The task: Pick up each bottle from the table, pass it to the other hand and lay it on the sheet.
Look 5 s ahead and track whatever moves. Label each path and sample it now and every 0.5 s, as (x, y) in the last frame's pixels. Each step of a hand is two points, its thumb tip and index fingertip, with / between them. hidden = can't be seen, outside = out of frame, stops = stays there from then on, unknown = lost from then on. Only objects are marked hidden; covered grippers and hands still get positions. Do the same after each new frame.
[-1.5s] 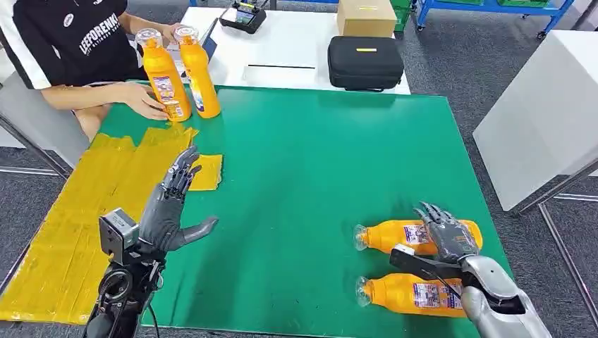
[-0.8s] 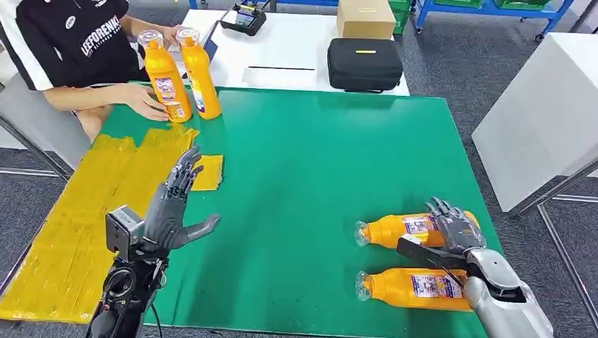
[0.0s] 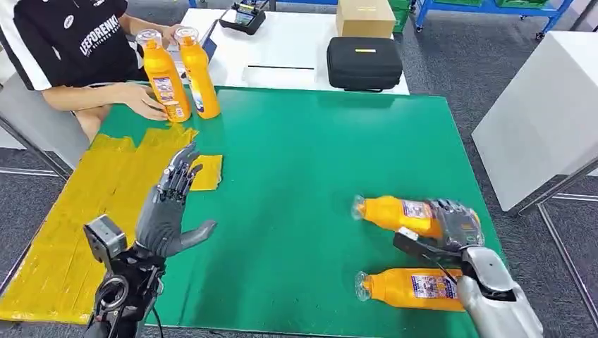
orange bottle with clear cap: (420, 218) (406, 199) (393, 180) (379, 161) (314, 168) (272, 183) (262, 186) (264, 181) (292, 159) (262, 166) (231, 178)
left robot hand: (215, 224)/(202, 166) (228, 224)/(217, 169) (240, 225)/(232, 172) (253, 225)/(248, 175) (255, 219)/(246, 169) (253, 212)/(240, 162) (251, 212)/(238, 161) (251, 209)/(238, 159) (252, 206)/(239, 160) (250, 206)/(237, 158) (248, 205)/(233, 152)
right robot hand: (425, 240)/(429, 201) (398, 220)/(411, 187) (370, 200)/(392, 173) (343, 180)/(374, 159) (282, 195)/(312, 167) (248, 218)/(278, 178) (239, 222)/(268, 183) (243, 217)/(270, 182) (267, 189)/(296, 165) (250, 199)/(274, 167) (231, 214)/(250, 173)

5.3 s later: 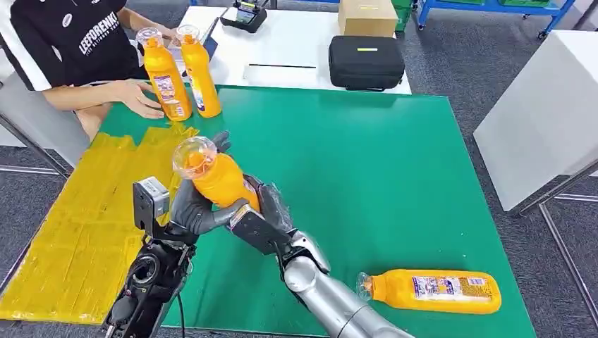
orange bottle with clear cap: (224, 182) (216, 184) (212, 182) (206, 180) (182, 177) (157, 178) (162, 195) (156, 204) (162, 189) (163, 195) (163, 197)
left robot hand: (247, 202)/(230, 146) (238, 200)/(230, 151) (235, 198)/(226, 156) (227, 190)/(216, 148) (206, 181)/(187, 145) (191, 189)/(173, 149) (192, 206)/(195, 171) (187, 214)/(186, 179) (185, 207)/(184, 165) (192, 204)/(189, 156) (211, 205)/(205, 152)
right robot hand: (227, 218)/(244, 176) (219, 222)/(236, 183) (217, 226)/(234, 183) (219, 232)/(243, 167) (259, 218)/(299, 146) (298, 228)/(335, 173) (311, 238)/(346, 180) (303, 247)/(336, 184) (296, 254)/(324, 181) (316, 274)/(331, 206) (352, 311)/(357, 245)
human hand on the left: (153, 88)/(162, 106) (153, 88)/(162, 106) (153, 88)/(161, 106) (153, 88)/(161, 106) (153, 89)/(159, 106) (153, 89)/(159, 106) (153, 89)/(159, 106) (153, 89)/(160, 106) (153, 89)/(159, 107) (153, 90)/(157, 107) (147, 162)/(143, 181)
human hand on the right: (175, 41)/(184, 37) (172, 43)/(180, 40) (171, 42)/(181, 40) (174, 39)/(184, 37) (174, 41)/(183, 39) (172, 43)/(182, 40) (173, 43)/(182, 40) (172, 43)/(182, 40) (173, 41)/(184, 37) (172, 39)/(183, 35) (176, 33)/(191, 26)

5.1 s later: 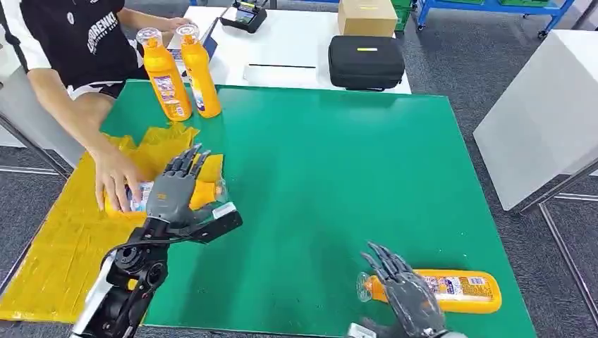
orange bottle with clear cap: (163, 197) (116, 100) (129, 88) stops
orange bottle with clear cap: (431, 290) (431, 290) (431, 290) (431, 290) (434, 290) (441, 292) (446, 292) (442, 271) (426, 221) (391, 201) (350, 189)
left robot hand: (215, 205)/(209, 151) (224, 217)/(222, 157) (243, 205)/(226, 158) (244, 204)/(227, 157) (245, 203)/(228, 157) (245, 204)/(229, 158) (247, 205)/(231, 159) (247, 207)/(231, 161) (247, 213)/(232, 165) (258, 217)/(247, 161) (271, 220)/(266, 155)
right robot hand: (360, 319)/(363, 253) (392, 320)/(392, 255) (405, 307)/(408, 244) (412, 313)/(419, 254) (425, 316)/(434, 265) (434, 316)/(441, 265) (437, 313)/(443, 262) (431, 292)/(442, 252) (417, 246)/(440, 211) (381, 227)/(408, 191) (339, 213)/(369, 176)
human hand on the left: (145, 179)/(139, 199) (117, 91)/(136, 123) (126, 96)/(140, 119) (137, 45)/(143, 50) (142, 50)/(151, 56) (146, 50)/(155, 57) stops
human hand on the right: (178, 31)/(193, 23) (177, 32)/(191, 22) (176, 32)/(190, 22) (176, 33)/(189, 24) (176, 33)/(192, 24) (171, 43)/(184, 36) (169, 45)/(179, 45) stops

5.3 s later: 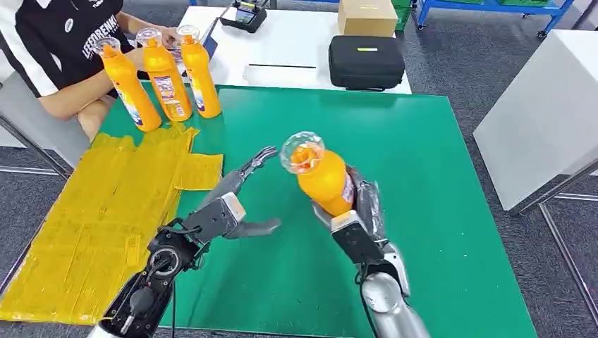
orange bottle with clear cap: (326, 181) (279, 187) (258, 188) (254, 185) (253, 185) (248, 180) (237, 176) (186, 162) (168, 164) (161, 171) (154, 177)
left robot hand: (279, 222)/(277, 151) (282, 218)/(280, 148) (278, 213)/(274, 148) (276, 207)/(271, 160) (276, 207)/(271, 164) (265, 195)/(262, 160) (256, 189)/(251, 157) (212, 186)/(207, 141) (197, 187)/(192, 142) (192, 189)/(185, 147) (187, 191)/(178, 152)
right robot hand: (314, 205)/(345, 167) (276, 216)/(295, 168) (261, 221)/(275, 169) (257, 220)/(271, 166) (257, 220)/(271, 165) (255, 221)/(282, 157) (275, 227)/(301, 154) (310, 231)/(360, 158) (318, 228)/(374, 157) (318, 224)/(374, 155) (318, 220)/(375, 152)
human hand on the right: (169, 45)/(179, 43) (174, 37)/(188, 29) (171, 41)/(182, 39) (169, 44)/(178, 46) stops

